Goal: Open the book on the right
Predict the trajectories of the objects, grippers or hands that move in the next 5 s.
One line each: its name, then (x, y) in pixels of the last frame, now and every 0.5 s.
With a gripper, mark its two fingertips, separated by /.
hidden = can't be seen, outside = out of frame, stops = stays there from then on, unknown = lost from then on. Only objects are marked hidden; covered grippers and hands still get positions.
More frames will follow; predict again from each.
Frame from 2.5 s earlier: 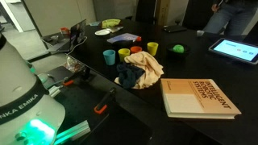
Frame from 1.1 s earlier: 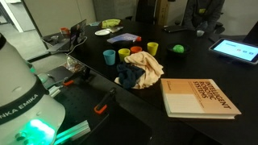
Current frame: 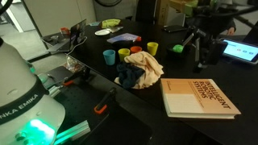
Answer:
orange and white hardcover book: (198, 98) (198, 98) (198, 98) (198, 98) (198, 98) (198, 98) (198, 97) (198, 96) (199, 92) (196, 83) (194, 84)
gripper: (196, 73)/(184, 58) (202, 98)/(188, 80) (214, 119)/(200, 97) (212, 118)/(202, 96) (211, 119)/(202, 97) (203, 115)/(196, 95) (207, 113)/(198, 93) (213, 104)/(199, 86) (215, 77)/(198, 65) (200, 48)/(182, 43) (170, 47)/(158, 42)

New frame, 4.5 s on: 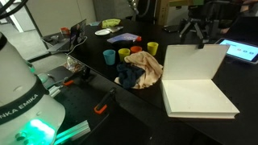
orange and white hardcover book: (197, 83) (194, 83) (195, 92) stops
gripper: (201, 49)/(183, 44) (172, 46)/(160, 42) (166, 52)/(155, 46) (185, 56)/(171, 48) (182, 56)/(169, 49) (194, 57)/(187, 47) (218, 84)/(213, 72) (235, 96)/(229, 82) (232, 105)/(226, 86) (227, 116)/(220, 94) (214, 119)/(207, 97)

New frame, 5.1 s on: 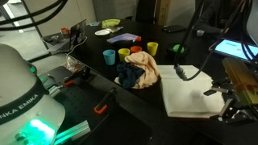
gripper: (212, 119)/(205, 97) (211, 118)/(204, 96) (209, 116)/(204, 94) (205, 116)/(201, 95) (202, 113)/(199, 92) (198, 110)/(196, 89) (196, 107)/(194, 87) (194, 99)/(190, 80) (198, 89)/(192, 72) (197, 83)/(190, 67) (191, 80)/(184, 67)

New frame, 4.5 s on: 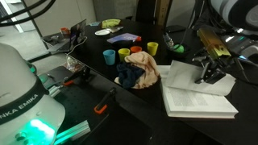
gripper: (197, 83)/(190, 68) (191, 81)/(184, 67) (185, 74)/(177, 62) (177, 71)/(169, 60) (170, 69)/(163, 58) (163, 66)/(158, 55) (167, 63)/(161, 53) (171, 65)/(165, 55) (175, 63)/(169, 52) (183, 66)/(174, 56) (189, 69)/(178, 60)

